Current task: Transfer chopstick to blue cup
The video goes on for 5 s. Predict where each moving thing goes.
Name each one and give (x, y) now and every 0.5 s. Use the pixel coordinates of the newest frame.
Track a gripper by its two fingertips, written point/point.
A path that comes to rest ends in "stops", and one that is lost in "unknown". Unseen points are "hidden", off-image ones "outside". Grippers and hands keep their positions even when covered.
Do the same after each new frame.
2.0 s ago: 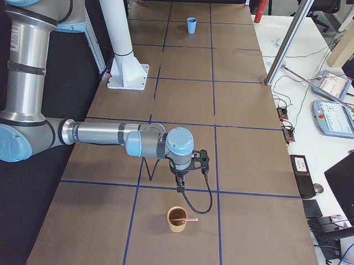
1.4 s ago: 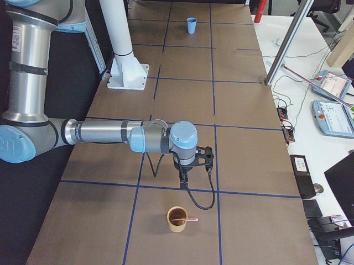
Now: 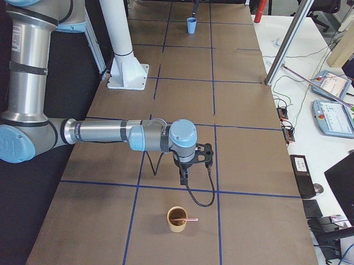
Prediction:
blue cup: (191, 25) (192, 25) (192, 30) (191, 46) (191, 62) (191, 70) stops
robot's left gripper: (195, 15)/(193, 18) (194, 21)/(193, 25) (195, 24)/(195, 25) (199, 30)/(199, 30) (190, 58)/(190, 58) (190, 69)/(190, 69) (190, 69)/(190, 69) (189, 70)/(189, 70) (188, 66)/(189, 70) (187, 51)/(189, 55) (187, 46)/(189, 51)
robot's right gripper: (184, 161)/(184, 180) (184, 160)/(184, 180) (184, 160)/(185, 180) (185, 160)/(185, 180) (182, 163)/(183, 182) (181, 163)/(182, 183) (181, 163)/(181, 183) (181, 164)/(181, 183) (182, 163)/(182, 182) (182, 167)/(182, 186) (184, 187)/(182, 208)

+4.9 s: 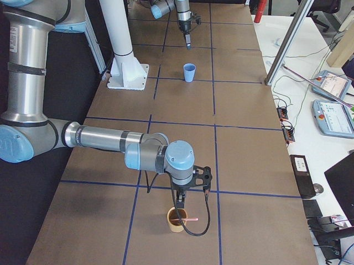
pink chopstick: (184, 220) (184, 220) (184, 220) (184, 220) (184, 219) (185, 213) (186, 207) (187, 201) (203, 147) (212, 97) (204, 66)
robot's left gripper: (187, 46)/(189, 51) (187, 46)/(189, 50) (187, 45)/(188, 49) (187, 45)/(188, 49) (187, 45)/(188, 49) (186, 44)/(188, 48) (186, 43)/(187, 47) (186, 43)/(187, 47) (186, 43)/(187, 47) (189, 41)/(190, 45) (198, 33)/(199, 37)
robot's right gripper: (184, 184)/(182, 204) (187, 204)/(183, 225) (190, 206)/(187, 227) (195, 205)/(192, 225) (195, 213)/(194, 221) (191, 216)/(191, 218) (195, 205)/(194, 207) (200, 185)/(200, 187) (216, 141)/(216, 143) (223, 89)/(222, 90) (214, 52)/(214, 54)

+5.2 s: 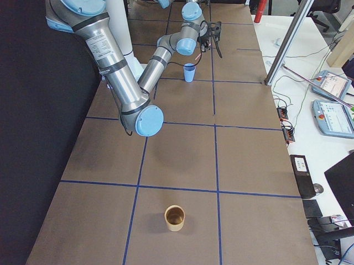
pink chopstick: (201, 53) (196, 56) (195, 61) (194, 67) hidden hidden hidden hidden (195, 68) stops
robot's left gripper: (199, 32)/(200, 35) (198, 32)/(200, 35) (198, 32)/(200, 35) (198, 32)/(200, 35) (198, 30)/(200, 34) (202, 19)/(201, 24) outside/(204, 5) outside outside outside outside
robot's right gripper: (209, 48)/(209, 50) (201, 51)/(201, 52) (200, 56)/(199, 57) (194, 60)/(193, 64) (199, 56)/(197, 68) (208, 78)/(208, 92) (206, 122)/(209, 139) (201, 165)/(207, 184) (200, 169)/(206, 190) (200, 162)/(206, 182) (199, 160)/(204, 179)

